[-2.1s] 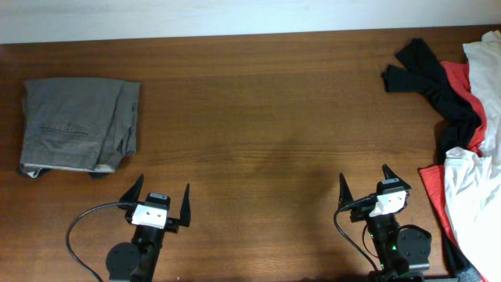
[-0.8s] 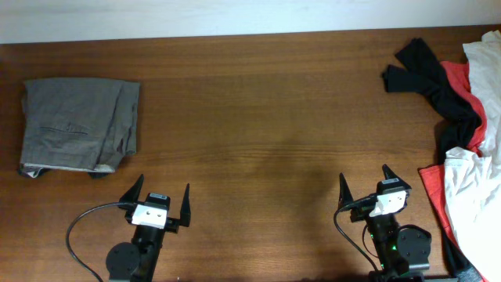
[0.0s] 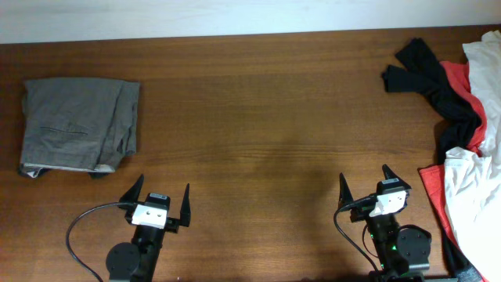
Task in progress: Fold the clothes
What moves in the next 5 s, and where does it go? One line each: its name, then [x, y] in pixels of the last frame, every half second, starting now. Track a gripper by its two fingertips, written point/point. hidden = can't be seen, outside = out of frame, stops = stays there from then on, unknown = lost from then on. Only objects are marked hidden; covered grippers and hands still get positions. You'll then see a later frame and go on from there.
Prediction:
robot's right gripper: [343, 174]/[383, 166] [339, 175]/[376, 166] [368, 184]/[413, 172] [373, 164]/[422, 160] [399, 169]/[451, 180] [443, 164]/[485, 191] [447, 175]/[475, 197] [446, 173]/[470, 191] [446, 163]/[465, 178] [437, 168]/[456, 183] [436, 170]/[453, 183]

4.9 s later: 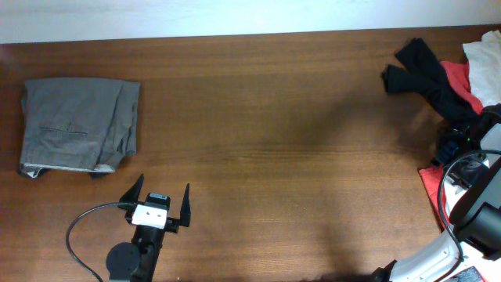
white t-shirt: [481, 164] [481, 164] [481, 164] [481, 164] [481, 164] [481, 164] [481, 164] [480, 164] [481, 159] [482, 153] [444, 136]
robot's right gripper: [436, 169]/[454, 184] [442, 174]/[450, 179] [453, 169]/[453, 169] [447, 166]/[460, 175] [444, 158]/[466, 174] [440, 162]/[461, 178] [442, 163]/[459, 175] [446, 174]/[446, 174] [468, 152]/[469, 152] outside [404, 58]/[405, 59]

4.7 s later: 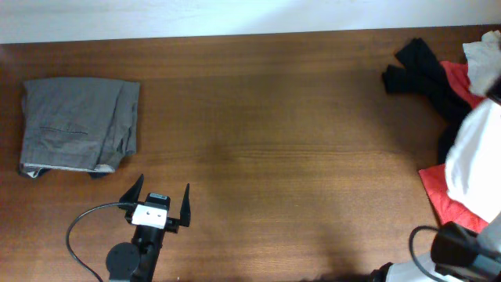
white t-shirt: [478, 144] [416, 130] [355, 116] [342, 114] [333, 112] stops
black garment: [437, 92] [440, 100] [442, 107] [441, 110] stops
robot's left gripper: [142, 176]/[185, 184] [142, 176]/[185, 184] [142, 176]/[185, 184] [142, 176]/[185, 184] [142, 176]/[185, 184] [142, 176]/[185, 184] [142, 176]/[185, 184] [140, 173]/[184, 181] [126, 151]/[178, 168] [168, 80]/[212, 98] [220, 98]/[239, 103]
robot's right gripper: [494, 89]/[494, 90] [317, 60]/[318, 60] [226, 82]/[226, 82] [216, 60]/[218, 60] [197, 60]/[222, 53] [266, 54]/[300, 56] [397, 61]/[435, 80] [419, 63]/[456, 86] stops

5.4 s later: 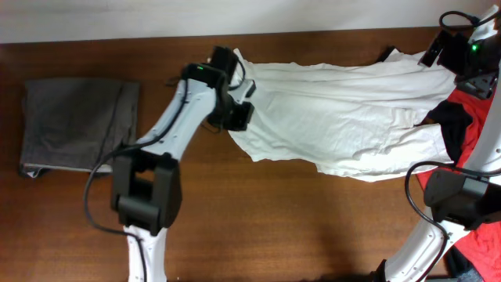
robot's left gripper: [247, 127]/[247, 127] [252, 142]/[252, 142] [247, 147]/[247, 147] [217, 127]/[217, 127] [195, 107]/[195, 107] [243, 120]/[243, 120] [272, 148]/[272, 148] [271, 155]/[271, 155] [275, 149]/[275, 149] [267, 154]/[267, 154] [271, 161]/[271, 161]

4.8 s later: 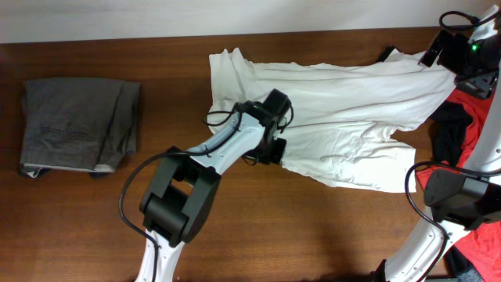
white t-shirt: [330, 115] [330, 115] [330, 115] [330, 115] [330, 115] [330, 115] [330, 115] [322, 116] [319, 116] stops
robot's left gripper: [270, 159]/[270, 159] [271, 160]/[271, 160] [276, 150]/[276, 150] [275, 146]/[275, 146] [269, 142]/[269, 142] [248, 137]/[248, 137] [237, 136]/[237, 136] [206, 129]/[206, 129] [195, 108]/[195, 108] [201, 90]/[201, 90] [220, 126]/[220, 126]

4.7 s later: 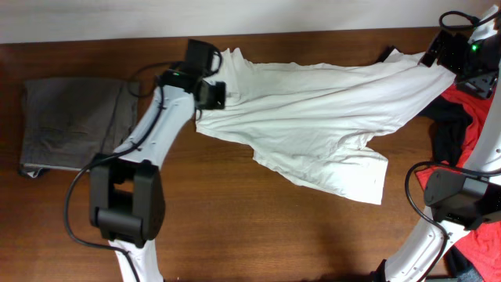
white t-shirt: [319, 116] [315, 114] [312, 113] [287, 108] [286, 108] [286, 108] [286, 108] [284, 110] stops
black garment: [439, 111] [438, 112] [436, 113] [426, 115] stops
robot's left gripper: [214, 99]/[214, 99] [217, 125]/[217, 125] [198, 111]/[198, 111] [175, 97]/[175, 97] [222, 86]/[222, 86] [278, 156]/[278, 156] [294, 181]/[294, 181] [272, 197]/[272, 197] [230, 204]/[230, 204] [226, 175]/[259, 174] [250, 189]/[278, 182]

